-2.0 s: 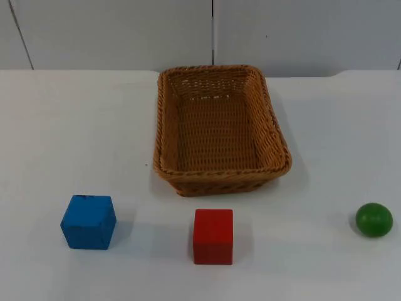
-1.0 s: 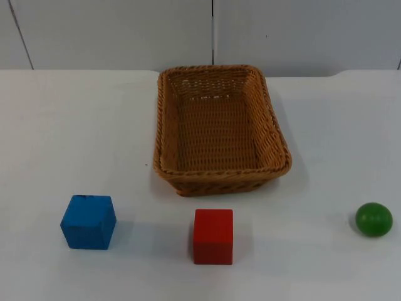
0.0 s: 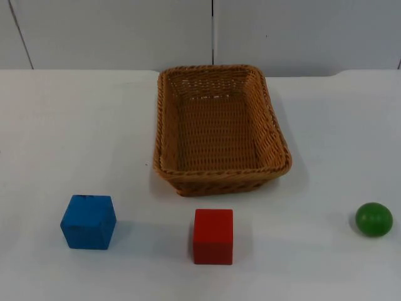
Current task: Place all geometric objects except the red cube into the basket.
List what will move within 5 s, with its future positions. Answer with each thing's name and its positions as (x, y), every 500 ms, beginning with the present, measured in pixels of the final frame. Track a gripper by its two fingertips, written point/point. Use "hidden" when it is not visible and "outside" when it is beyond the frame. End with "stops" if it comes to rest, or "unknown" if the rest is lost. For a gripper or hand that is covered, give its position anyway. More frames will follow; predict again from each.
blue cube: (88, 222) (88, 222) (88, 222) (87, 222) (96, 171) (108, 112) (183, 106) (205, 136) (207, 144) stops
robot's left gripper: outside outside/(19, 168) (53, 194)/(110, 195) (66, 212)/(107, 212) (70, 191)/(102, 191) (81, 101)/(113, 103) (186, 87)/(212, 93) (199, 130)/(223, 140) (193, 92)/(240, 104) (119, 41)/(172, 48) outside/(19, 58)

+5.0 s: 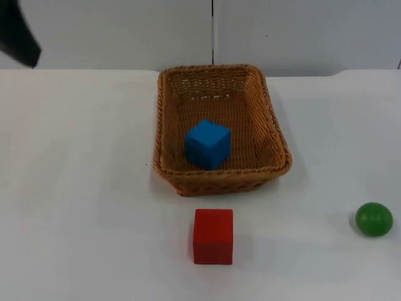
green ball: (374, 219) (374, 219) (374, 219) (374, 219) (376, 221) (379, 223) (391, 177) (378, 106) (316, 78) (249, 100) (228, 115)
robot's left gripper: outside/(19, 58) outside outside outside outside outside outside outside outside stops
robot's right gripper: outside outside outside outside (359, 211)/outside (362, 218)/(386, 210) (382, 159)/outside (385, 117)/outside (274, 57)/(296, 53) (211, 83)/(229, 77) (206, 111)/(235, 101)

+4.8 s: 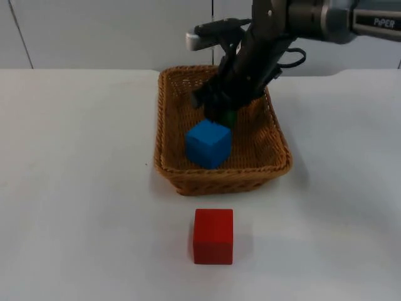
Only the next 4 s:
green ball: (224, 116) (233, 113) (242, 114) stops
robot's right gripper: (212, 113)/(230, 107) (207, 52)/(241, 43) outside outside outside outside outside outside outside

